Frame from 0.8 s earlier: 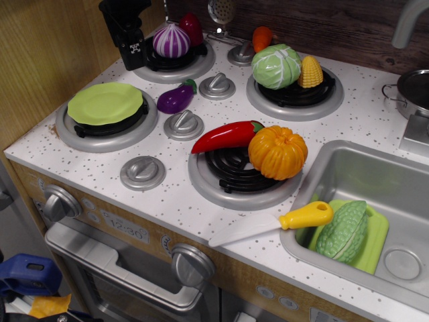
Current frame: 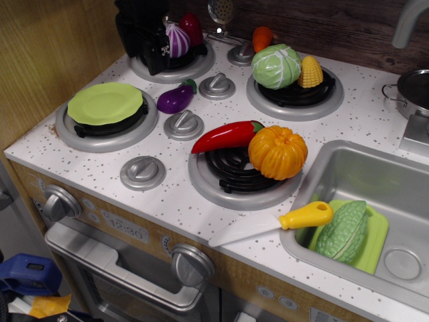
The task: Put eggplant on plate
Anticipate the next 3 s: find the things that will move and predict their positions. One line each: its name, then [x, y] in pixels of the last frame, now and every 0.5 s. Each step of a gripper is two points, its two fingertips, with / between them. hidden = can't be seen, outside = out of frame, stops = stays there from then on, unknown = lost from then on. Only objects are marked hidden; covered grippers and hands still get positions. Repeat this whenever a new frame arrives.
black robot gripper: [135, 56]/[158, 72] [147, 65]/[173, 82] [160, 75]/[188, 91] [164, 83]/[192, 98] [164, 89]/[190, 104] [164, 94]/[188, 109] [167, 95]/[188, 110]

